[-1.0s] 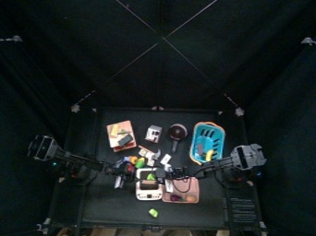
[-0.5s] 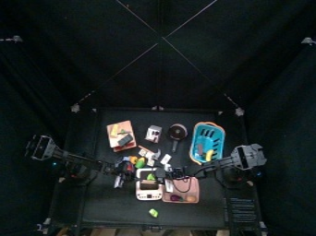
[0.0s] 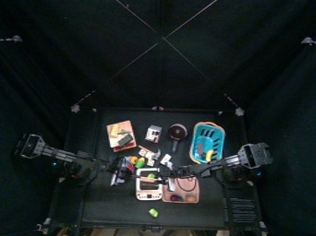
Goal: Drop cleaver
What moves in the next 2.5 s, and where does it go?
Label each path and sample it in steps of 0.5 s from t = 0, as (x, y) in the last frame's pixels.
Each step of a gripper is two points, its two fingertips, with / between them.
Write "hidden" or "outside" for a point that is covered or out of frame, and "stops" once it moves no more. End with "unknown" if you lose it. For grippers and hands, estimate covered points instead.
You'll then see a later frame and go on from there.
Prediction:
wooden toy cleaver: (149, 180) (148, 172) (154, 172) (167, 171) (174, 169) (174, 169)
robot's left gripper: (135, 176)/(134, 179) (134, 171)/(133, 174) (140, 169)/(139, 172) (155, 168)/(155, 171) (164, 167)/(164, 170) (165, 165)/(166, 171)
robot's right gripper: (156, 183)/(155, 175) (162, 172)/(162, 164) (170, 170)/(170, 162) (174, 170)/(173, 162) stops

